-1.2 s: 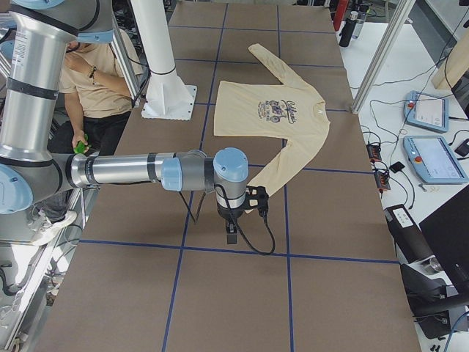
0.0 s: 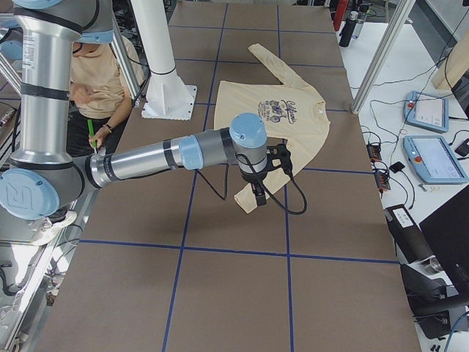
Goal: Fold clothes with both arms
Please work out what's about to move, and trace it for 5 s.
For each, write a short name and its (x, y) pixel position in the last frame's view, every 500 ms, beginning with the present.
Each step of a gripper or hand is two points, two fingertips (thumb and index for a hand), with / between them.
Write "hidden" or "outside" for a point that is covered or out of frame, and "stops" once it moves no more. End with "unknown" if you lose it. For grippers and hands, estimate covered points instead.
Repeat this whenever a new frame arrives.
human hand on the right: (91, 139)/(93, 148) (92, 139)/(94, 148) (93, 139)/(95, 148) (94, 139)/(97, 148) (90, 132)/(90, 142) (92, 129)/(91, 139) (95, 128)/(92, 136) (95, 128)/(92, 136) outside outside outside
robot's right gripper: (254, 178)/(260, 201) (268, 170)/(274, 193) (264, 164)/(266, 187) (250, 184)/(249, 205) (248, 193)/(247, 212) (248, 200)/(247, 216) (250, 202)/(250, 215) (251, 207)/(250, 211) (250, 207)/(250, 208) (254, 192)/(254, 193) (276, 163)/(276, 164)

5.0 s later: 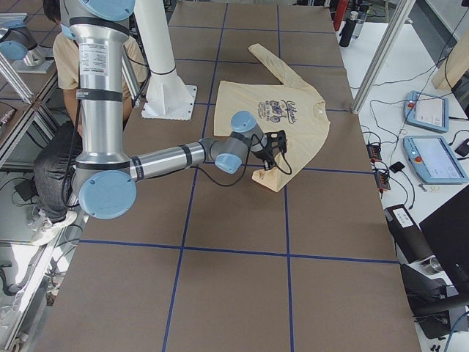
pale yellow long-sleeve shirt: (278, 117) (277, 114) (275, 111) (274, 107) stops
robot's left gripper: outside outside outside outside outside outside outside (280, 3)/(275, 10) (269, 19)/(266, 25) (259, 30)/(257, 36) (258, 40)/(257, 45)
robot's right gripper: (275, 164)/(275, 164) (294, 120)/(294, 121) (303, 86)/(303, 87) (303, 71)/(303, 71) (296, 71)/(296, 71) (296, 68)/(296, 70) (298, 61)/(296, 69) (300, 60)/(299, 72) (298, 84)/(300, 97) (287, 113)/(293, 129) (279, 137)/(285, 155)

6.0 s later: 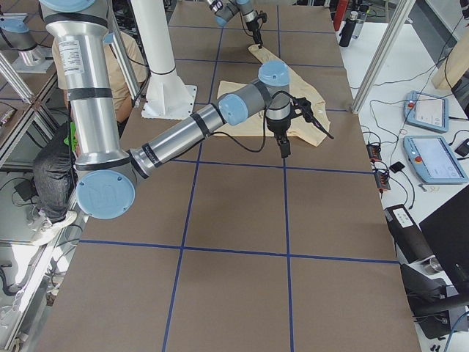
robot's left gripper: (261, 46)/(260, 50) (259, 43)/(258, 47) (259, 45)/(258, 48) (259, 45)/(258, 48) (258, 45)/(258, 48) (258, 46)/(258, 47) (257, 47)/(257, 47) (262, 44)/(262, 44) (273, 43)/(273, 44) (286, 55)/(286, 55) (303, 70)/(304, 70)

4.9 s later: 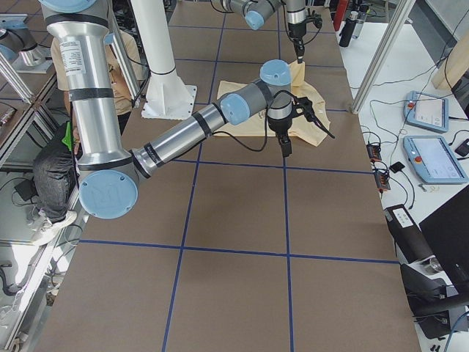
human hand on the left: (81, 144)/(76, 154) (81, 144)/(76, 154) (81, 144)/(76, 154) outside (82, 146)/(78, 156) outside outside outside (91, 148)/(84, 158) stops
robot's left gripper: (299, 65)/(299, 65) (303, 86)/(303, 86) (299, 105)/(300, 105) (301, 112)/(303, 113) (297, 109)/(304, 114) (282, 99)/(285, 105) (262, 69)/(262, 74) (249, 60)/(248, 65) (240, 68)/(239, 74) (229, 76)/(228, 82) (225, 79)/(224, 85)
robot's right gripper: (279, 137)/(286, 156) (279, 137)/(286, 156) (279, 137)/(286, 156) (279, 137)/(286, 155) (279, 136)/(285, 154) (279, 130)/(284, 149) (266, 123)/(268, 142) (241, 124)/(241, 141) (228, 124)/(228, 139) stops

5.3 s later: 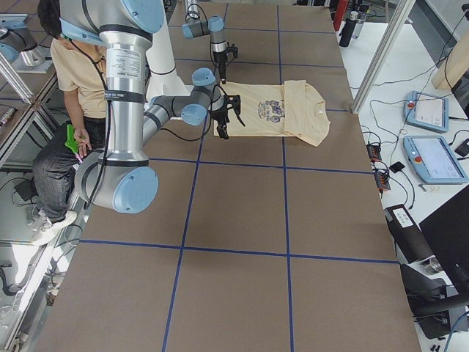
robot's right gripper: (227, 123)/(227, 138) (227, 123)/(227, 138) (227, 123)/(227, 138) (227, 123)/(227, 138) (223, 121)/(221, 136) (217, 121)/(215, 135) (216, 125)/(215, 135) (216, 128)/(215, 138) (216, 130)/(215, 137) (216, 131)/(216, 135) (217, 131)/(217, 131)

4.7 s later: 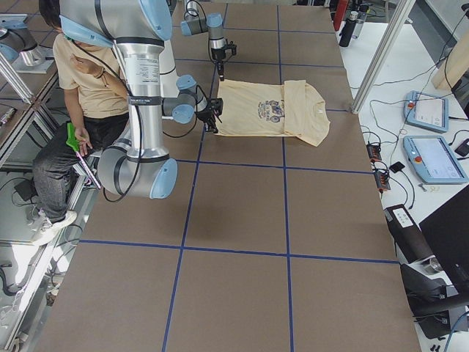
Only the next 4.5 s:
pale yellow long-sleeve shirt: (272, 111) (262, 107) (252, 103) (250, 103) (256, 106) (261, 107) (265, 107) stops
human hand on the right: (76, 57)/(70, 61) (76, 58)/(70, 62) (76, 60)/(69, 64) (75, 61)/(69, 66) (75, 65)/(68, 69) (75, 71)/(66, 76) (75, 73)/(66, 79) (78, 61)/(68, 63) (80, 48)/(71, 47) (81, 44)/(72, 43)
robot's left gripper: (222, 82)/(222, 82) (220, 78)/(220, 78) (209, 58)/(209, 58) (205, 52)/(205, 52) (230, 65)/(230, 65) (252, 59)/(252, 59) (265, 60)/(265, 60) (276, 70)/(276, 70) (280, 78)/(280, 78) (281, 75)/(281, 77)
robot's right gripper: (216, 132)/(216, 133) (218, 125)/(218, 126) (200, 104)/(200, 104) (200, 99)/(200, 100) (231, 101)/(231, 101) (254, 101)/(254, 101) (271, 106)/(270, 106) (283, 115)/(283, 116) (286, 126)/(286, 126) (291, 124)/(290, 127)

